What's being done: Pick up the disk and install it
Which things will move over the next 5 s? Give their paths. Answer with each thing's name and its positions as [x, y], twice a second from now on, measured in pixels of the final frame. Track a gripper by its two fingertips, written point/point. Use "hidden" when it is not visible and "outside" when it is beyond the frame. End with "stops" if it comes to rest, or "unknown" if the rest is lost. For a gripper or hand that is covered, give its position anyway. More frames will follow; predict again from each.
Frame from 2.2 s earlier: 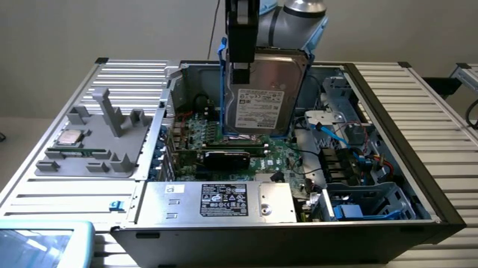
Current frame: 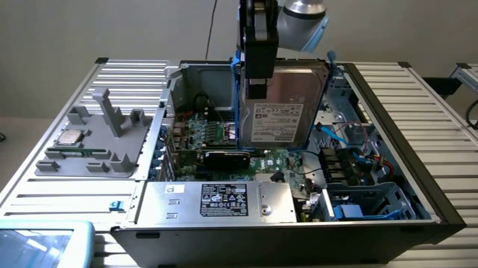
hard disk in blue caddy: [279, 105] [287, 109] [295, 114] [304, 119] [312, 125] [319, 130] [325, 135] [333, 139] [343, 141] [354, 144] [366, 146]
gripper: [255, 98]/[254, 84] [261, 103]/[260, 88] [269, 107]/[268, 93] [279, 113]/[276, 98] [285, 118]/[282, 103] [292, 124]/[288, 108] [298, 130]/[294, 112] [307, 133]/[302, 115] [320, 136]/[314, 118] [331, 138]/[325, 120] [343, 142]/[336, 123]

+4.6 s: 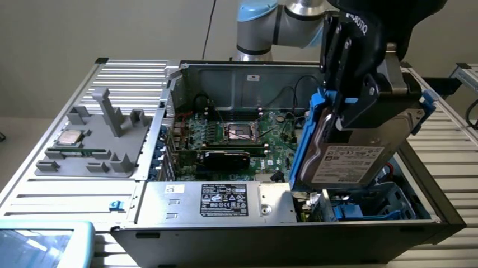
hard disk in blue caddy: [356, 144] [368, 146] [381, 148] [397, 150] [413, 150] [416, 150] [414, 151] [409, 154] [404, 158] [401, 160] [399, 161]
gripper: [334, 139]/[327, 121] [346, 142]/[339, 123] [362, 145]/[353, 126] [381, 146]/[370, 127] [401, 146]/[389, 126] [403, 146]/[391, 126] [401, 147]/[389, 127] [395, 151]/[384, 132] [390, 155]/[380, 136] [386, 158]/[376, 139] [385, 159]/[375, 140]

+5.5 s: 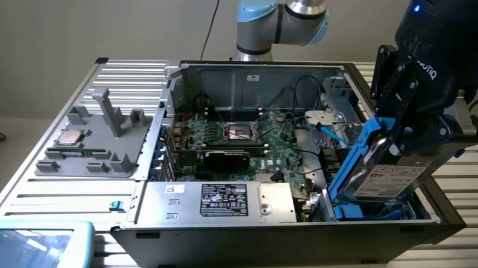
hard disk in blue caddy: [398, 162] [398, 162] [398, 162] [398, 162] [397, 162] [397, 162] [396, 163] [395, 164] [394, 165] [392, 166] [389, 168]
gripper: [383, 159]/[374, 141] [383, 159]/[374, 141] [383, 159]/[374, 141] [382, 159]/[373, 140] [382, 159]/[372, 140] [382, 160]/[372, 141] [380, 161]/[371, 143] [380, 162]/[371, 143] [380, 162]/[370, 143] [379, 164]/[369, 145] [376, 166]/[367, 148]

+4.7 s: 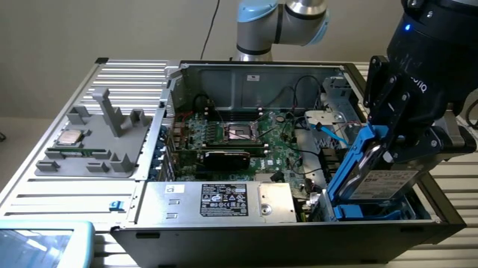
hard disk in blue caddy: [391, 167] [388, 170] [385, 173] [382, 177] [379, 180] [376, 184] [356, 210] stops
gripper: [378, 165]/[369, 146] [375, 168]/[367, 149] [373, 172]/[364, 154] [369, 176]/[361, 158] [366, 180]/[359, 162] [364, 183]/[356, 166] [361, 188]/[353, 168] [360, 192]/[351, 169] stops

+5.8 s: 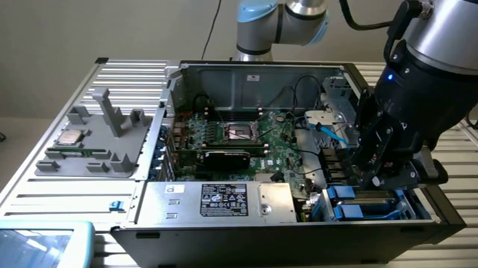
gripper: [369, 186]/[359, 163] [381, 179]/[370, 156] [384, 178]/[373, 155] [387, 177]/[376, 154] [387, 177]/[375, 154] [383, 177]/[372, 154] [391, 177]/[379, 153] [405, 175]/[392, 152] [419, 176]/[406, 152] [424, 179]/[410, 156] [421, 182]/[408, 160]

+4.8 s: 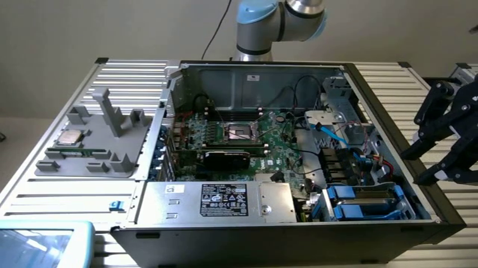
gripper: [422, 181]/[409, 158] [418, 183]/[405, 161] [413, 183]/[401, 161] [409, 183]/[399, 161] [406, 180]/[397, 159] [403, 179]/[396, 158] [400, 180]/[395, 159] [396, 180]/[391, 160] [392, 181]/[388, 160] [388, 181]/[385, 161] [385, 179]/[383, 165]

